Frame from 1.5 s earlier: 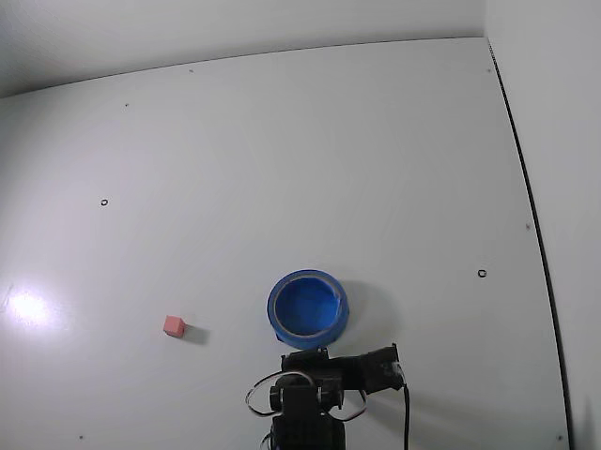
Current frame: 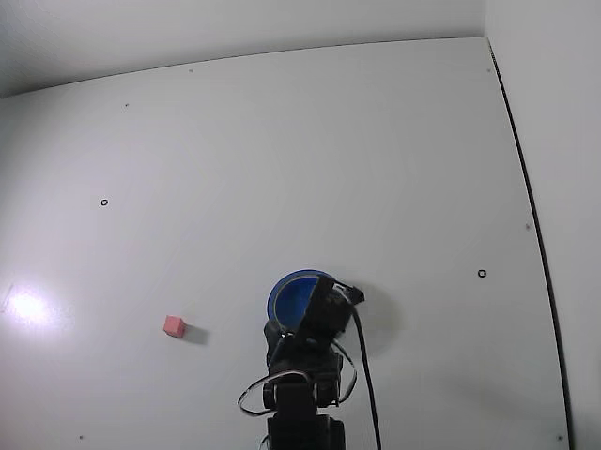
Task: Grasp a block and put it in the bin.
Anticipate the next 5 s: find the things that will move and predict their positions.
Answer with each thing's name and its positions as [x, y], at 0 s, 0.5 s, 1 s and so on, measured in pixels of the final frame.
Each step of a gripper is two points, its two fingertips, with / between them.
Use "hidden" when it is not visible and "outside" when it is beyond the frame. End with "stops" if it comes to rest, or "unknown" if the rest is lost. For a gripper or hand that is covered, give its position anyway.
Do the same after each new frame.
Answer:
black robot gripper: [287, 351]/[308, 364] [235, 345]/[257, 347] [182, 340]/[205, 330] [161, 334]/[184, 320] [162, 333]/[184, 319] [164, 333]/[184, 321] [165, 332]/[183, 321] [166, 331]/[182, 321] [174, 324]/[188, 315] [217, 294]/[232, 290] [289, 281]/[304, 285]

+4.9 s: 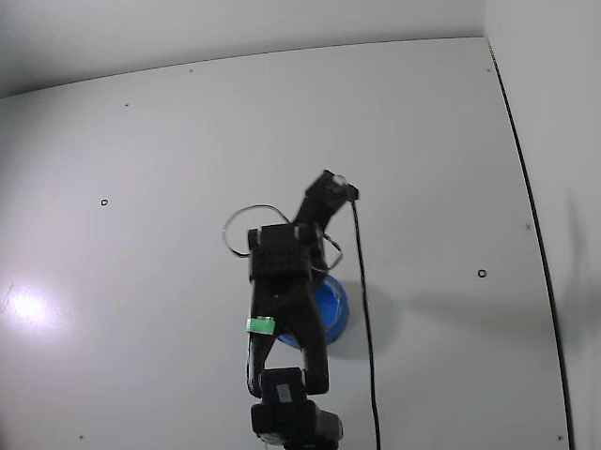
black robot gripper: [288, 286]/[304, 289] [291, 262]/[305, 268] [294, 238]/[306, 248] [298, 240]/[303, 248] [300, 306]/[304, 313] [300, 345]/[304, 352] [285, 361]/[289, 367] [281, 364]/[285, 370] stops

